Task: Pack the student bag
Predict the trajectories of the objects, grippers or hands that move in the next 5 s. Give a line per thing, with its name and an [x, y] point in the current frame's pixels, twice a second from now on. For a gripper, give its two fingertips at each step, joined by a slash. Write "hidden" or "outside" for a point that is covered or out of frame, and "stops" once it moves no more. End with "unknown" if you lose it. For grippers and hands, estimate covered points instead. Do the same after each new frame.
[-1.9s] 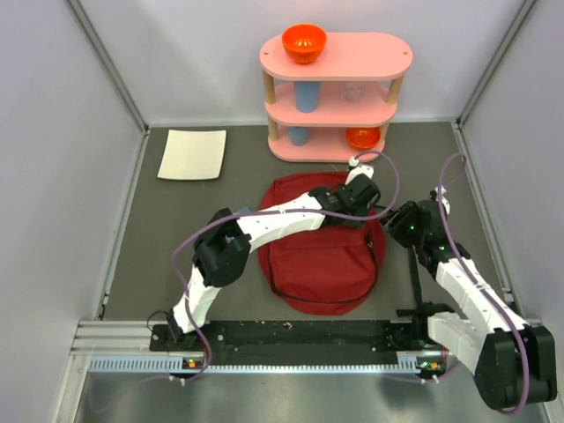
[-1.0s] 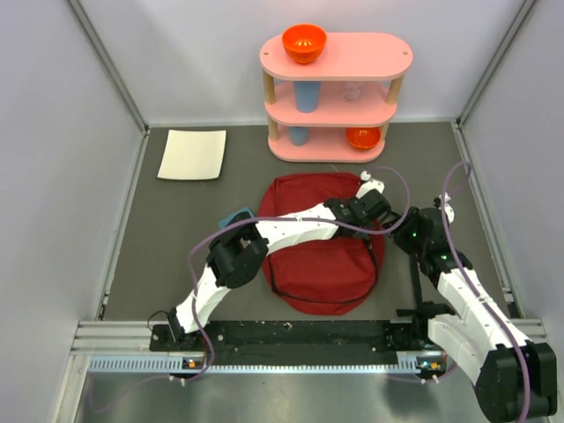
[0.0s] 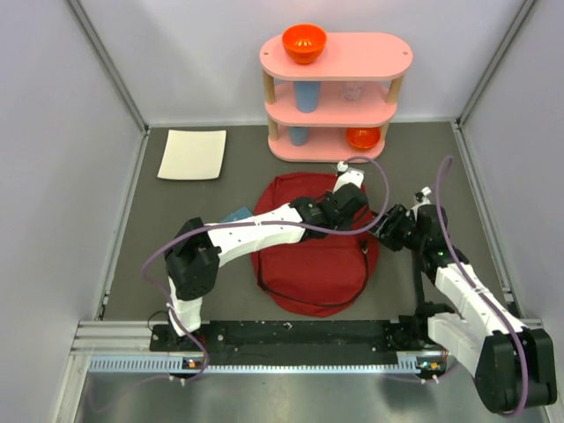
robot's left gripper: [342, 220]/[342, 220] [336, 223]/[336, 223] [334, 221]/[334, 221] [335, 222]/[335, 222] [336, 222]/[336, 222] [297, 225]/[297, 225] [265, 227]/[278, 228] [229, 223]/[258, 220] [210, 243]/[233, 229] [216, 247]/[234, 231] [220, 243]/[238, 227]
robot's right gripper: [363, 225]/[371, 232] [351, 227]/[359, 238] [346, 228]/[353, 237] [344, 232]/[352, 240] [347, 237]/[347, 237] [358, 238]/[358, 238] [362, 236]/[362, 237] [360, 209]/[375, 217] [289, 207]/[303, 207] [240, 201]/[253, 200] [241, 208]/[255, 207]

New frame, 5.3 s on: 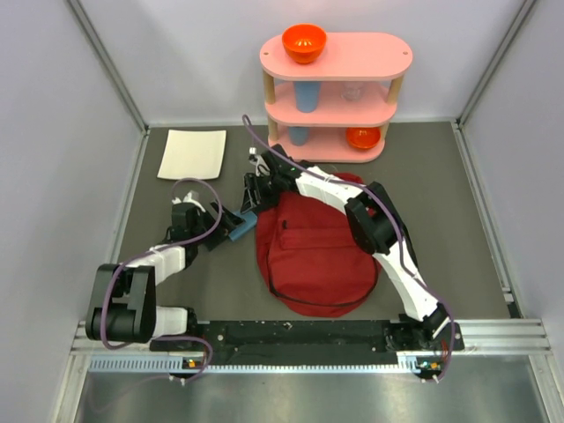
blue wallet: [240, 225] [239, 227] [238, 227] [234, 228] [231, 228] [236, 229] [245, 213] [268, 199] [274, 201] [279, 208] [280, 202]
robot's left gripper: [228, 236]/[243, 221] [228, 235]/[243, 221] [222, 237]/[238, 223] [222, 238]/[237, 224] [218, 237]/[235, 224] [219, 237]/[236, 222] [210, 218]/[227, 205] [243, 195]/[248, 199] [263, 197]/[261, 206] [271, 201]/[270, 201] [269, 200]/[269, 200]
robot's right gripper: [241, 214]/[251, 214] [244, 218]/[249, 218] [244, 221]/[251, 221] [247, 229]/[247, 229] [240, 224]/[241, 224] [243, 227]/[243, 227] [254, 211]/[254, 211] [281, 201]/[281, 201] [287, 205]/[287, 205] [289, 210]/[289, 210] [290, 207]/[300, 207]

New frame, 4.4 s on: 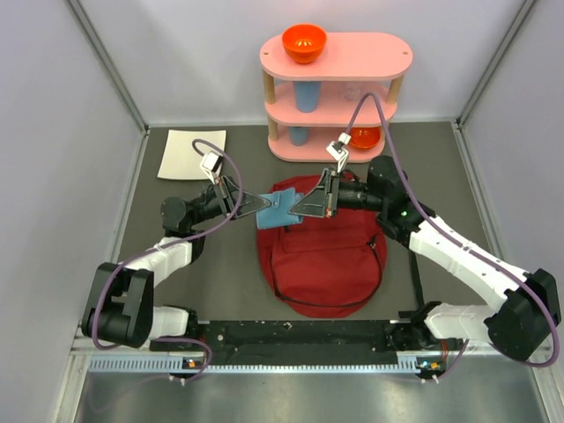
blue wallet: [279, 209] [280, 202] [281, 196] [287, 200] [291, 206] [332, 209] [381, 216] [394, 221] stops
robot's left gripper: [271, 202]/[270, 201] [270, 201]/[270, 201] [266, 189]/[266, 189] [277, 194]/[277, 194] [278, 199]/[278, 199] [273, 197]/[289, 201] [302, 198]/[322, 209] [305, 213]/[321, 233] [312, 223]/[325, 245] [312, 233]/[325, 257] [312, 235]/[324, 254]
robot's right gripper: [288, 210]/[288, 210] [289, 209]/[296, 209] [301, 223]/[315, 225] [290, 212]/[300, 212] [290, 202]/[291, 202] [333, 198]/[334, 199] [394, 215]/[395, 216] [395, 219]/[396, 220] stops

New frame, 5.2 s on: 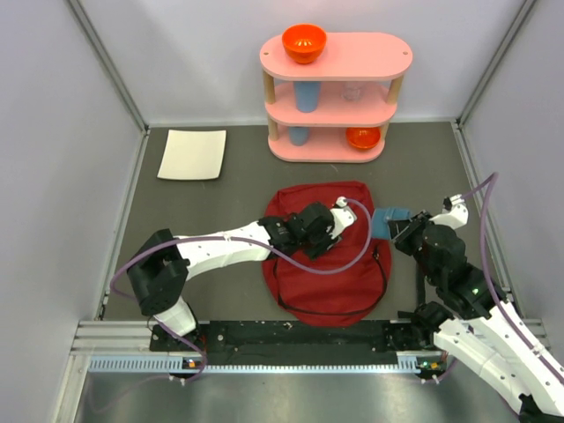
red backpack: [326, 253] [326, 253] [326, 253] [326, 253] [326, 253] [328, 254] [334, 256] [339, 255] [331, 243] [326, 240] [324, 238]
blue wallet: [389, 224] [389, 225] [361, 238] [341, 246] [331, 246] [328, 241] [339, 229] [340, 221] [328, 210] [329, 213] hidden
robot's left gripper: [314, 238]/[322, 249] [318, 237]/[318, 237] [323, 224]/[323, 224] [327, 221]/[327, 221] [329, 219]/[329, 219] [331, 219]/[331, 219] [340, 220]/[340, 220] [341, 217]/[341, 217] [325, 203]/[325, 203] [323, 204]/[323, 204] [323, 208]/[323, 208]
robot's right gripper: [390, 221]/[392, 222] [390, 222]/[391, 223] [363, 236]/[364, 236] [342, 243]/[343, 244] [333, 244]/[333, 245] [324, 237]/[325, 238] [344, 221]/[344, 222] [341, 211]/[341, 212] [319, 197]/[320, 200] [322, 203]/[327, 210] [324, 209]/[324, 209]

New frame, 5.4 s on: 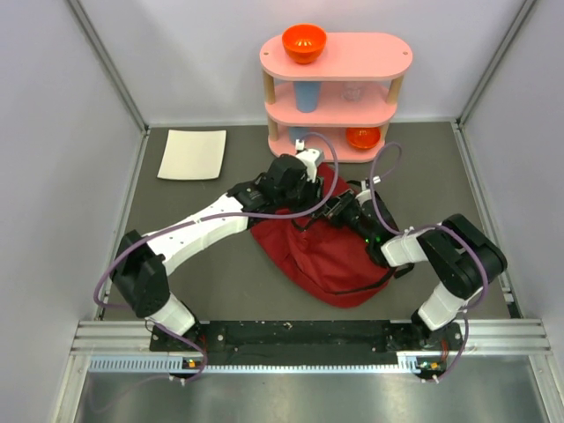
blue wallet: hidden [327, 215] hidden hidden [311, 204] [311, 202] [311, 202] [311, 202] [312, 203] hidden hidden
robot's left gripper: [316, 205]/[326, 209] [272, 195]/[302, 200] [263, 209]/[292, 212] [261, 210]/[290, 211] [262, 217]/[289, 215] [258, 217]/[283, 213] [246, 222]/[271, 218] [255, 226]/[276, 222] [255, 226]/[275, 222] [257, 231]/[277, 226] [264, 252]/[279, 241]
robot's right gripper: [310, 202]/[310, 203] [325, 208]/[331, 215] [322, 213]/[322, 213] [309, 206]/[310, 206] [312, 195]/[323, 202] [339, 207]/[350, 212] [346, 211]/[351, 213] [322, 193]/[335, 201] [328, 194]/[328, 194] [331, 204]/[339, 208] [308, 210]/[317, 209]

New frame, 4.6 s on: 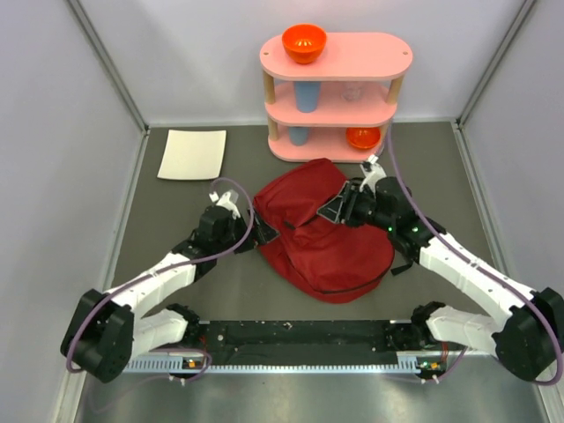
robot's left gripper: [258, 241]/[278, 234] [269, 245]/[282, 234] [253, 236]/[267, 223] [265, 238]/[279, 225] [279, 231]/[284, 226] [280, 226]/[280, 226] [273, 223]/[273, 223] [274, 223]/[274, 223] [273, 223]/[273, 223] [270, 223]/[270, 223] [264, 224]/[277, 214]
robot's right gripper: [319, 210]/[328, 212] [302, 216]/[311, 214] [302, 221]/[311, 219] [301, 221]/[311, 219] [296, 226]/[305, 224] [290, 229]/[300, 225] [286, 226]/[297, 219] [287, 233]/[291, 230] [294, 226]/[294, 226] [298, 217]/[298, 217] [297, 219]/[297, 219]

